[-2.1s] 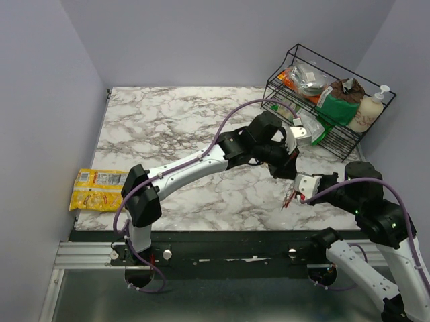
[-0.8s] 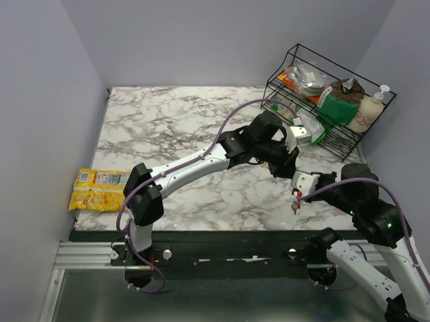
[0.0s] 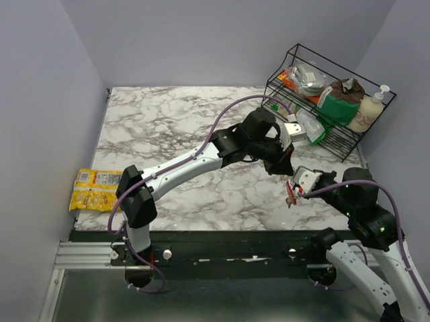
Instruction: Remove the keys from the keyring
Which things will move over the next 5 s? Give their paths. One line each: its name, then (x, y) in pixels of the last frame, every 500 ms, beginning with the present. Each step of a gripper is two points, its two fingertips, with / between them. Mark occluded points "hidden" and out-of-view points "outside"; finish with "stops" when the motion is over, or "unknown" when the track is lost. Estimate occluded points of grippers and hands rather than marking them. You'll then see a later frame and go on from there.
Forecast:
robot's left gripper: (294, 174)/(294, 174) (293, 172)/(293, 172) (294, 172)/(294, 172) (295, 174)/(295, 174) (295, 173)/(296, 176) (296, 171)/(297, 174) (297, 177)/(298, 179) (297, 179)/(297, 179) (296, 182)/(296, 182) (295, 187)/(295, 187) (298, 185)/(298, 185)

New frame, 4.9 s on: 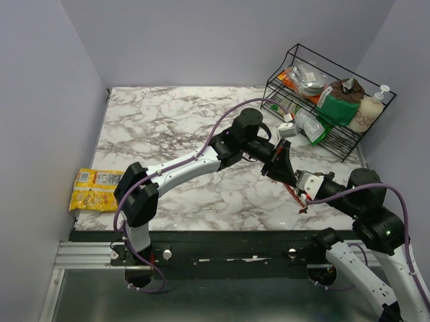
red-handled metal keyring with keys: (295, 191) (295, 189) (298, 185) (302, 180) (301, 178) (301, 179) (302, 178) (304, 178) (304, 178) (302, 179) (302, 183)
robot's left gripper: (297, 186)/(297, 186) (300, 184)/(300, 184) (303, 182)/(303, 182) (309, 179)/(309, 179) (309, 180)/(309, 180) (308, 178)/(308, 178) (304, 177)/(304, 177) (304, 175)/(304, 175) (308, 181)/(308, 181) (308, 180)/(308, 180) (304, 175)/(304, 175)
robot's right gripper: (297, 170)/(297, 170) (304, 168)/(304, 168) (308, 165)/(308, 165) (312, 159)/(312, 159) (316, 166)/(316, 166) (316, 165)/(316, 165) (311, 161)/(311, 161) (311, 158)/(311, 158) (312, 166)/(312, 166) stops

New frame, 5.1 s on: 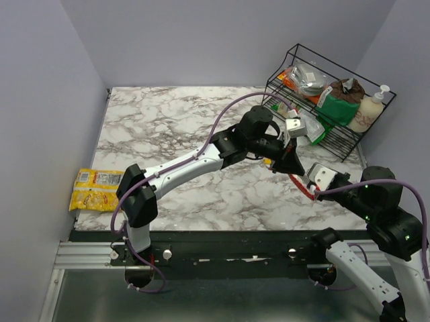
red-handled metal keyring with keys: (302, 184) (302, 187) (309, 181) (304, 184) (290, 188) (283, 188) (284, 180) (282, 177) (279, 180) (278, 182) (277, 184)
robot's left gripper: (303, 172)/(303, 172) (295, 171)/(295, 171) (286, 176)/(286, 176) (285, 175)/(285, 175) (283, 170)/(284, 171) (283, 171)/(283, 172) (290, 184)/(290, 186) (280, 158)/(280, 160) (277, 155)/(278, 158) (291, 171)/(290, 174) (291, 174)/(289, 176)
robot's right gripper: (311, 169)/(311, 169) (312, 166)/(312, 166) (319, 158)/(319, 158) (313, 163)/(313, 163) (303, 173)/(303, 173) (297, 173)/(297, 173) (294, 159)/(294, 159) (296, 158)/(296, 158) (291, 163)/(291, 163) (290, 168)/(290, 168) (290, 168)/(290, 168)

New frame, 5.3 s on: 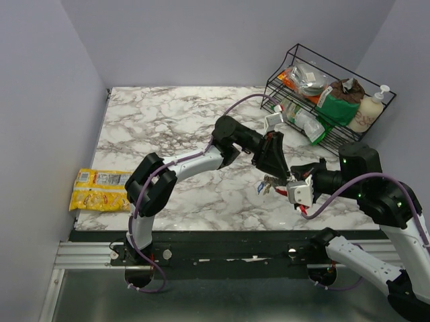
red-handled metal keyring with keys: (277, 185) (283, 191) (281, 191) (289, 193) (294, 189) (299, 182) (295, 181) (298, 182) (291, 178) (288, 177) (288, 176)
robot's left gripper: (290, 175)/(288, 177) (292, 179)/(289, 181) (291, 180)/(291, 180) (294, 178)/(294, 178) (294, 173)/(294, 173) (290, 174)/(288, 176) (293, 156)/(293, 159) (292, 171)/(292, 176) (293, 166)/(293, 172) (295, 164)/(296, 171) (297, 169)/(297, 172)
robot's right gripper: (290, 168)/(290, 168) (291, 169)/(291, 169) (293, 168)/(293, 168) (297, 168)/(297, 168) (300, 165)/(300, 165) (303, 161)/(303, 161) (301, 162)/(301, 162) stops

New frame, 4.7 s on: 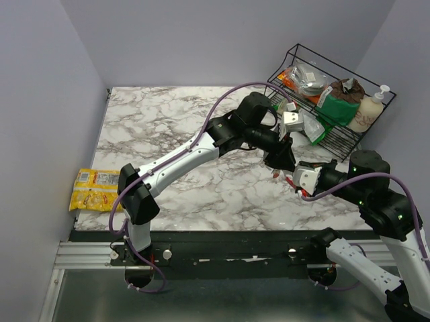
red-handled metal keyring with keys: (288, 177) (288, 174) (286, 189) (281, 190) (276, 190) (273, 191) (274, 189) (273, 188) (273, 185) (272, 181) (273, 178)
robot's left gripper: (296, 163)/(296, 169) (297, 171)/(297, 171) (285, 176)/(285, 176) (274, 175)/(274, 175) (275, 184)/(275, 184) (270, 185)/(270, 185) (264, 186)/(264, 186) (264, 186)/(264, 186) (269, 182)/(269, 182) (269, 182)/(269, 182) (271, 171)/(271, 171)
robot's right gripper: (298, 162)/(298, 162) (298, 162)/(298, 162) (292, 172)/(292, 172) (277, 175)/(277, 175) (276, 180)/(276, 180) (272, 182)/(272, 182) (269, 180)/(269, 180) (270, 179)/(270, 179) (273, 179)/(273, 179) (274, 175)/(274, 175) (273, 166)/(273, 166)

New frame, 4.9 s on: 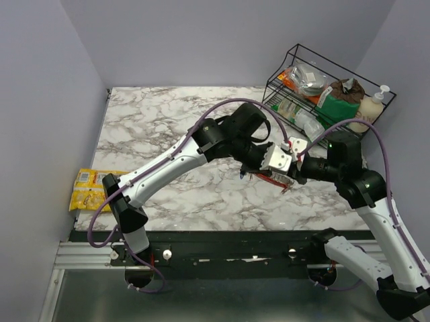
red-handled metal keyring with keys: (272, 178) (277, 178) (282, 179) (282, 177) (282, 173) (280, 179) (278, 175) (276, 169) (275, 165) stops
robot's left gripper: (271, 176)/(271, 176) (275, 167)/(275, 167) (278, 165)/(278, 165) (279, 166)/(279, 166) (281, 167)/(281, 167) (280, 163)/(280, 163) (281, 159)/(281, 159) (281, 155)/(281, 155) (280, 151)/(280, 151) (277, 151)/(277, 151) (278, 145)/(278, 145)
robot's right gripper: (274, 168)/(274, 168) (276, 163)/(276, 163) (281, 163)/(281, 163) (281, 162)/(281, 162) (281, 160)/(281, 160) (284, 163)/(284, 163) (285, 163)/(285, 163) (285, 161)/(285, 161) (282, 158)/(282, 158) (277, 160)/(277, 160) (276, 158)/(276, 158)

